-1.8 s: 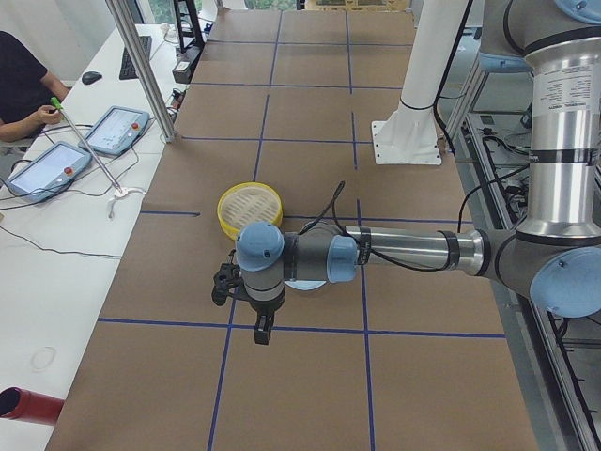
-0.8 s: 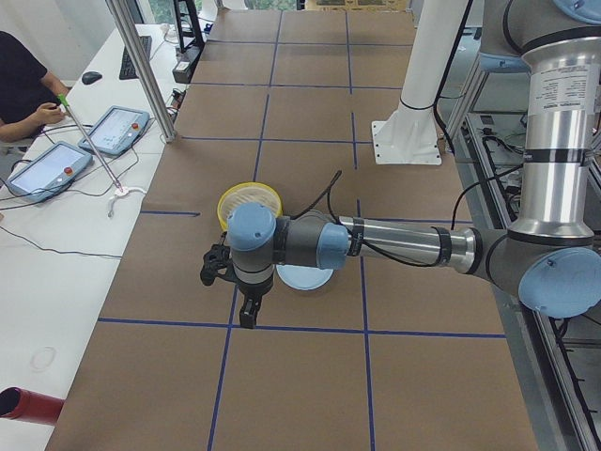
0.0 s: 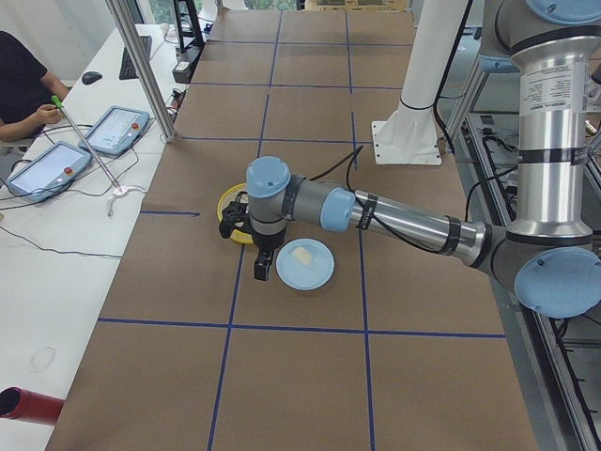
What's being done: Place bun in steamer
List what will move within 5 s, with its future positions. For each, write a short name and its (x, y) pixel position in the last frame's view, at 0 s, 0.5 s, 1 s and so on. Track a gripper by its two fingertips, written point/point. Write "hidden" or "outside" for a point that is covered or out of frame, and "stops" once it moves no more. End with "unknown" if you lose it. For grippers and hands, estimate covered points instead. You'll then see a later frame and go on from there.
robot's left gripper: (263, 280)/(273, 251) (281, 256)/(287, 230) (290, 253)/(294, 229) (296, 260)/(299, 237) (298, 265)/(301, 243) (296, 270)/(300, 248) (298, 269)/(302, 247) (299, 269)/(303, 247) (301, 263)/(302, 255) (301, 261)/(302, 256) (304, 252)/(305, 247)

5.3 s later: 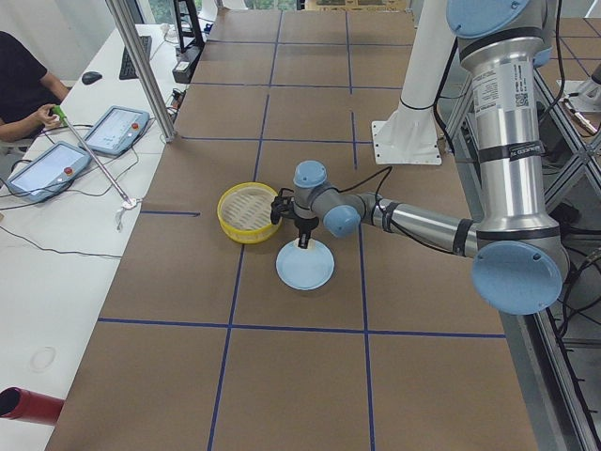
pale cream bun: (304, 243) (271, 205) (252, 190) (248, 197) (250, 200) (252, 203) stops
robot's left gripper: (298, 244)/(299, 239) (265, 206)/(266, 201) (251, 190)/(253, 186) (249, 205)/(251, 201) (253, 209)/(255, 205) (252, 212)/(257, 202) (247, 208)/(256, 191) (232, 197)/(242, 177) (213, 224)/(225, 201) (235, 287)/(250, 259) (263, 329)/(274, 297)

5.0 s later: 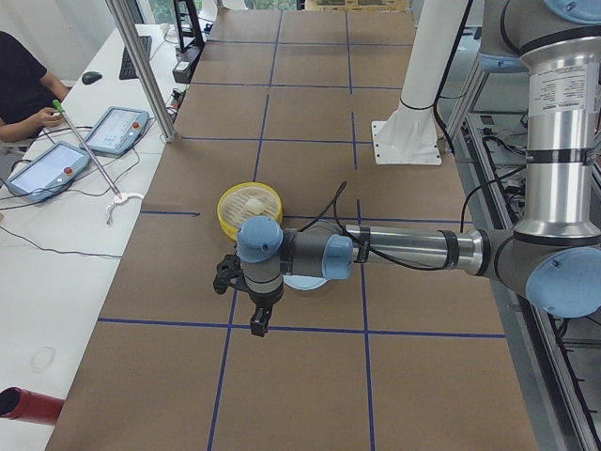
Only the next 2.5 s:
robot's left gripper: (262, 328)/(274, 295) (267, 339)/(277, 305) stops

